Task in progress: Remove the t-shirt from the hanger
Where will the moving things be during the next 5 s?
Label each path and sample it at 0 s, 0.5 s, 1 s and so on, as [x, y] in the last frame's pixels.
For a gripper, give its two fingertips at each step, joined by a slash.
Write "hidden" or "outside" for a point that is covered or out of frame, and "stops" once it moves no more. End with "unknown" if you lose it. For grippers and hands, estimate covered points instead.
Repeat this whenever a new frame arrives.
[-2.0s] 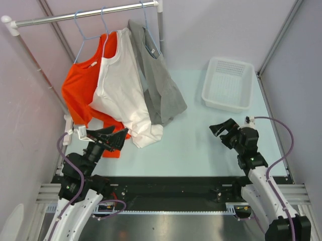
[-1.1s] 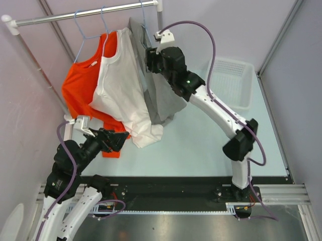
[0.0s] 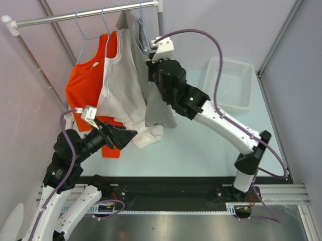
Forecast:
grey t-shirt: [149, 75] [176, 120] [180, 137] [180, 140] [180, 140] [181, 133] [178, 126] [182, 122] [182, 124] [172, 131] [169, 136]
blue wire hanger: [143, 33] [180, 97] [177, 108] [175, 109] [174, 109] [170, 101] [165, 95] [163, 92] [164, 91] [168, 96] [166, 107]
robot's left gripper: [127, 127]/[137, 131] [158, 127]/[165, 134] [166, 103]/[176, 108] [172, 95]/[182, 101] [178, 100]/[178, 100] [174, 85]/[174, 85] [168, 78]/[168, 78] [156, 74]/[156, 74] [151, 73]/[151, 73] [159, 71]/[159, 71] [161, 79]/[161, 79]
robot's right gripper: [151, 60]/[151, 60] [186, 116]/[186, 116] [188, 132]/[188, 132] [182, 136]/[182, 136] [177, 139]/[188, 135] [190, 151]/[201, 147] [208, 147]/[208, 147] [229, 144]/[229, 144] [245, 145]/[245, 145] [213, 130]/[220, 132] [199, 132]/[214, 131]

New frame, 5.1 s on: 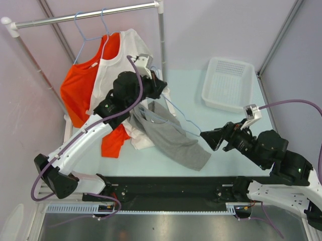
blue wire hanger: [166, 109] [170, 110] [186, 112] [221, 103] [200, 88] [166, 63] [160, 30] [155, 40] stops
robot's left gripper: [166, 83]/[166, 83] [172, 89]/[172, 89] [169, 90]/[183, 96] [155, 100]/[170, 106] [136, 112]/[151, 115] [129, 128]/[141, 130] [130, 140]/[141, 142] [128, 139]/[139, 143] [132, 138]/[144, 141] [154, 145]/[169, 150] [175, 140]/[184, 143]
robot's right gripper: [200, 132]/[213, 129] [187, 134]/[190, 133] [209, 136]/[209, 136] [245, 136]/[245, 136] [231, 122]/[231, 122] [175, 86]/[175, 86] [169, 50]/[169, 50] [158, 68]/[167, 67] [181, 119]/[200, 118] [194, 140]/[210, 143] [200, 145]/[215, 149]

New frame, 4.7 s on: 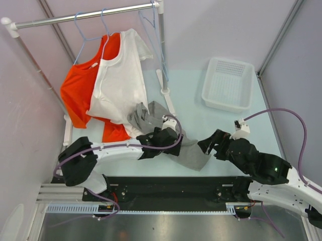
grey t-shirt: [169, 137] [170, 135] [174, 136] [178, 137] [196, 138] [185, 135] [177, 145] [182, 157] [181, 157] [179, 154] [200, 118]
robot's left gripper: [164, 143]/[179, 148] [184, 134]/[184, 134] [190, 119]/[190, 119] [201, 128]/[201, 128] [183, 123]/[183, 123] [160, 120]/[160, 120] [177, 139]/[177, 139] [164, 155]/[164, 155] [161, 158]/[161, 158] [159, 156]/[167, 158] [137, 140]/[149, 142]
robot's right gripper: [199, 142]/[214, 146] [201, 146]/[216, 150] [186, 147]/[200, 141] [179, 137]/[181, 135] [211, 115]/[211, 115] [170, 115]/[170, 115] [200, 137]/[200, 137] [182, 157]/[200, 155] [192, 155]/[208, 160] [185, 161]/[191, 162] [211, 105]/[211, 105]

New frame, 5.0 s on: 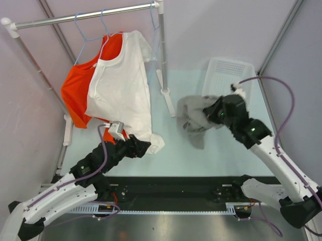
grey t-shirt: [199, 118] [217, 94] [225, 91] stops
white t-shirt: [125, 92] [125, 92] [125, 92] [125, 92] [125, 92] [125, 92] [125, 92] [125, 92] [121, 91] [130, 112] [141, 134]
blue wire hanger: [110, 50] [110, 50] [110, 50] [110, 50] [110, 50] [110, 50] [110, 50] [110, 50] [102, 43] [124, 78] [150, 120]
robot's left gripper: [139, 141]/[150, 142] [127, 136]/[138, 137] [114, 131]/[129, 131] [108, 108]/[127, 109] [100, 65]/[119, 62] [100, 58]/[112, 55] [98, 62]/[111, 60] [95, 55]/[108, 52] [108, 59]/[108, 59] [110, 85]/[110, 85] [147, 138]/[147, 138]
robot's right gripper: [206, 110]/[206, 110] [238, 56]/[239, 56] [218, 85]/[230, 90] [206, 91]/[225, 96] [187, 131]/[206, 132] [191, 131]/[209, 133] [193, 130]/[211, 133] [192, 132]/[210, 134] [191, 134]/[209, 136] stops

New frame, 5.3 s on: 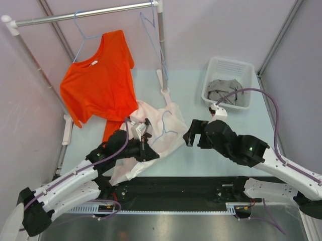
white t-shirt: [148, 138] [155, 148] [157, 149] [164, 150] [174, 150] [171, 149] [169, 142] [170, 140] [176, 137] [175, 139] [173, 138]
blue wire hanger: [162, 139] [173, 144] [176, 144] [188, 141] [205, 136] [202, 130] [203, 127] [207, 127] [221, 130] [208, 141] [201, 153]
robot's left gripper: [159, 156]/[159, 156] [174, 159]/[174, 159] [175, 159]/[175, 159] [164, 149]/[171, 156] [158, 159]/[166, 168] [171, 172]/[176, 188] [175, 168]/[186, 183] [178, 170]/[178, 170] [152, 155]/[152, 155] [153, 156]/[153, 156] [161, 132]/[166, 134]
robot's right gripper: [184, 136]/[202, 137] [174, 135]/[190, 132] [176, 132]/[187, 130] [190, 129]/[191, 129] [213, 124]/[213, 124] [211, 116]/[211, 116] [210, 111]/[210, 111] [220, 111]/[220, 111] [246, 121]/[246, 121] [227, 122]/[227, 122] [203, 137]/[203, 137]

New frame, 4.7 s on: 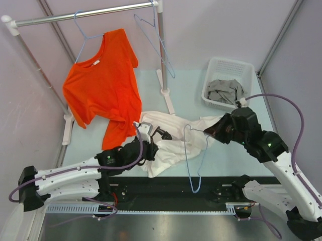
blue wire hanger: [197, 150] [203, 155] [190, 156] [180, 159] [170, 150] [160, 140] [152, 131] [159, 120] [159, 88] [143, 56] [134, 40]
robot's left gripper: [158, 146]/[158, 146] [153, 130]/[166, 135] [171, 144]/[176, 146] [173, 144]/[175, 137] [170, 136]/[170, 136] [163, 128]/[163, 128] [149, 112]/[149, 112] [147, 127]/[148, 119] [123, 137]/[129, 134] [122, 142]/[129, 141] [117, 143]/[125, 144]
robot's right gripper: [206, 131]/[206, 131] [206, 134]/[206, 134] [189, 138]/[189, 138] [173, 145]/[173, 145] [168, 145]/[169, 144] [170, 163]/[183, 152] [171, 172]/[172, 170] [174, 166]/[174, 166] [168, 140]/[168, 140] [151, 92]/[151, 92] [142, 81]/[142, 81]

